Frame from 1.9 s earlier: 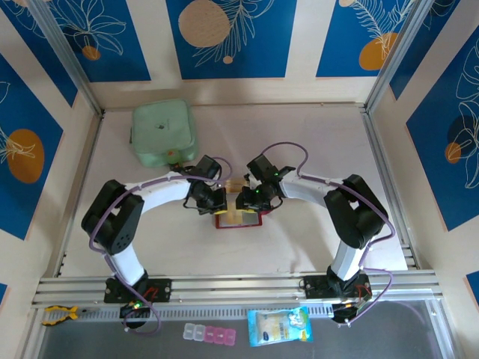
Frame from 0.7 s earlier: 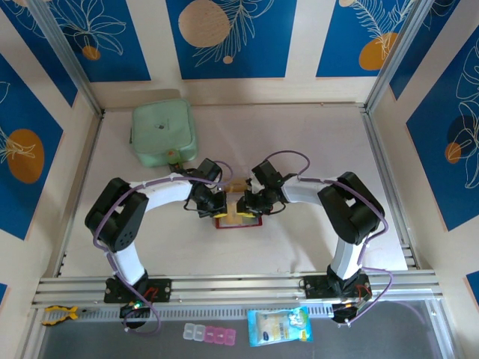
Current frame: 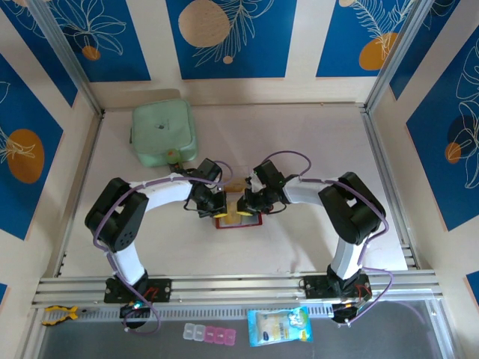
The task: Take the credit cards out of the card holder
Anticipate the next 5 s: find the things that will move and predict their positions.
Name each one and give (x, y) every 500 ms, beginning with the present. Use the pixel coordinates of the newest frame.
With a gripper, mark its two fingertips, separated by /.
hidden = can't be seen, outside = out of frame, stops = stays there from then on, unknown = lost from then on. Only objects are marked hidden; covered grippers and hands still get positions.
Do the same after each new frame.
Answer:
gold credit card: (233, 212) (240, 211) (246, 204) (248, 191) (246, 180) (238, 176) (237, 180) (236, 185) stops
robot's left gripper: (225, 213)/(225, 213) (225, 213)/(225, 213) (224, 213)/(224, 212) (219, 204)/(219, 204) (210, 206)/(210, 206) (208, 205)/(209, 205) (208, 206)/(208, 205) (211, 208)/(211, 208) (216, 212)/(216, 212) (217, 215)/(217, 215) (217, 216)/(217, 216)
robot's right gripper: (241, 206)/(242, 206) (249, 204)/(250, 204) (252, 194)/(252, 194) (260, 186)/(260, 186) (252, 171)/(252, 170) (246, 168)/(246, 168) (247, 172)/(247, 169) (242, 175)/(243, 172) (236, 187)/(239, 185) (244, 193)/(248, 193) (242, 197)/(247, 198)

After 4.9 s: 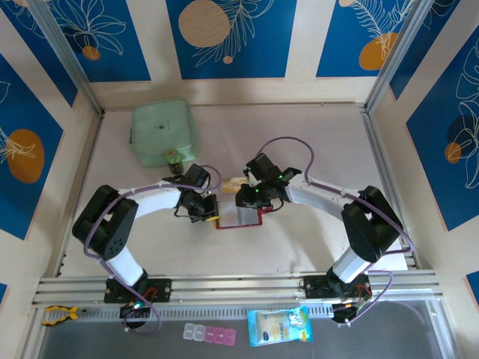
robot's left gripper: (217, 215)/(217, 215) (217, 216)/(217, 216) (216, 216)/(217, 216) (216, 216)/(217, 216) (216, 216)/(216, 216) (216, 211)/(216, 210) (222, 210)/(224, 209) (224, 213)/(229, 211) (226, 214)/(232, 212) (230, 212)/(234, 211) (237, 206)/(243, 204)
robot's right gripper: (243, 196)/(247, 197) (234, 198)/(240, 200) (228, 202)/(234, 203) (231, 207)/(237, 209) (236, 207)/(242, 208) (238, 208)/(243, 209) (239, 210)/(243, 211) (241, 211)/(244, 212) (242, 210)/(244, 212) (241, 209)/(245, 210) (255, 198)/(260, 200)

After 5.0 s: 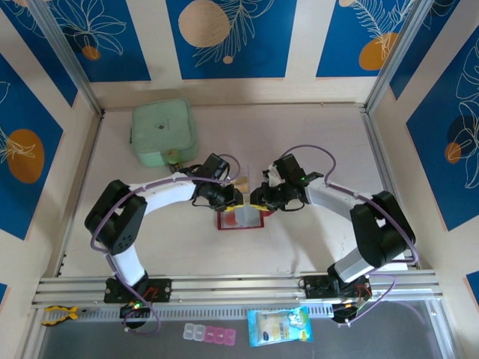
robot's left gripper: (237, 206)/(242, 204) (246, 209)/(255, 206) (248, 214)/(258, 211) (244, 216)/(254, 213) (230, 208)/(241, 205) (218, 214)/(228, 210) (216, 213)/(225, 210) (215, 218)/(220, 216) stops
robot's right gripper: (254, 198)/(260, 200) (270, 199)/(277, 201) (272, 199)/(279, 201) (267, 196)/(275, 199) (263, 196)/(271, 198) (256, 196)/(264, 198) (249, 198)/(256, 200) (240, 203)/(247, 205) (235, 207)/(241, 208) stops

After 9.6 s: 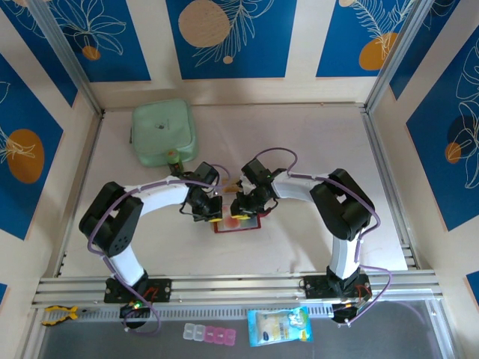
red and white credit card: (231, 218) (233, 218) (233, 218) (233, 217) (233, 217) (237, 216) (241, 215) (246, 211) (249, 199) (245, 182) (239, 169)
robot's right gripper: (237, 210)/(242, 211) (239, 209)/(244, 210) (241, 206)/(246, 207) (241, 208)/(247, 209) (238, 209)/(242, 210) (240, 209)/(242, 210) (248, 206)/(248, 206) (254, 203)/(254, 204) (256, 190)/(257, 190) (256, 173)/(256, 173) (249, 160)/(249, 160)

